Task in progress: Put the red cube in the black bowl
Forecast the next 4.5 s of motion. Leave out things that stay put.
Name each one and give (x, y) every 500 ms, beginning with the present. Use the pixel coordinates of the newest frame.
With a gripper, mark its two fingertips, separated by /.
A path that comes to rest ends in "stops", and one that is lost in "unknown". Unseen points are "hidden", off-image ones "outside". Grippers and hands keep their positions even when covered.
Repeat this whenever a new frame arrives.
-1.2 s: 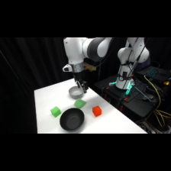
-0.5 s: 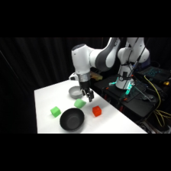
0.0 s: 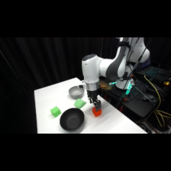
red cube: (97, 111) (97, 111) (97, 111) (96, 108) (96, 103) (91, 95) (81, 96) (74, 103) (73, 110) (72, 118)
gripper: (92, 104)/(98, 111) (96, 108)/(100, 117) (96, 109)/(100, 117) (96, 111)/(99, 116) (96, 103)/(98, 108) (92, 94)/(94, 100) (79, 94)/(81, 99) (74, 105)/(75, 111) (73, 112)/(75, 120) (74, 103)/(78, 113)

